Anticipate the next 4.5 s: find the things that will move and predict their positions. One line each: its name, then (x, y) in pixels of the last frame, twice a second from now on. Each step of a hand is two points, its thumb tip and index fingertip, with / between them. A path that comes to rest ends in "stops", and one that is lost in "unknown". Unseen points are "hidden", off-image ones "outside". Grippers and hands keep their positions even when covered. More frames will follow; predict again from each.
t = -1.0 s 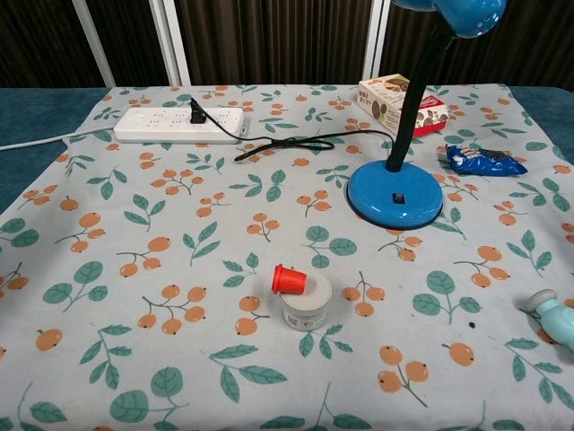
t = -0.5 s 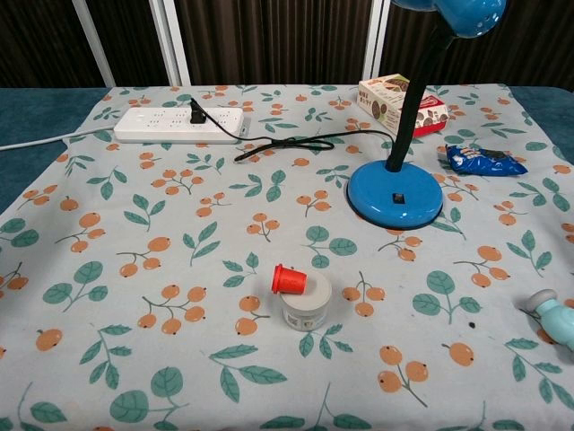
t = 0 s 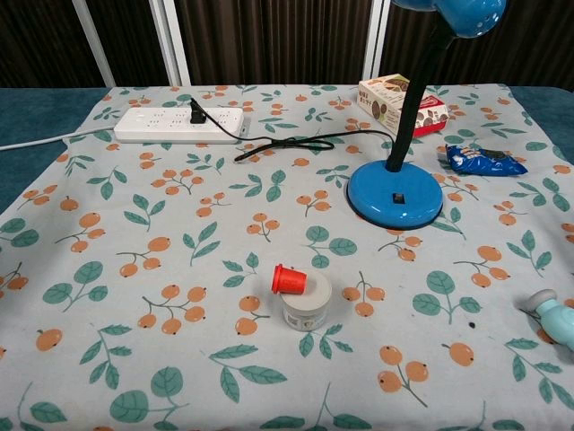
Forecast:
robot hand: outside outside (548, 251)/(501, 186) (488, 244)/(445, 185) (451, 242)/(412, 187) (439, 243)/(400, 189) (436, 248)/(395, 195) (437, 250)/(394, 199) (452, 233)/(411, 174) (475, 209)/(436, 138)

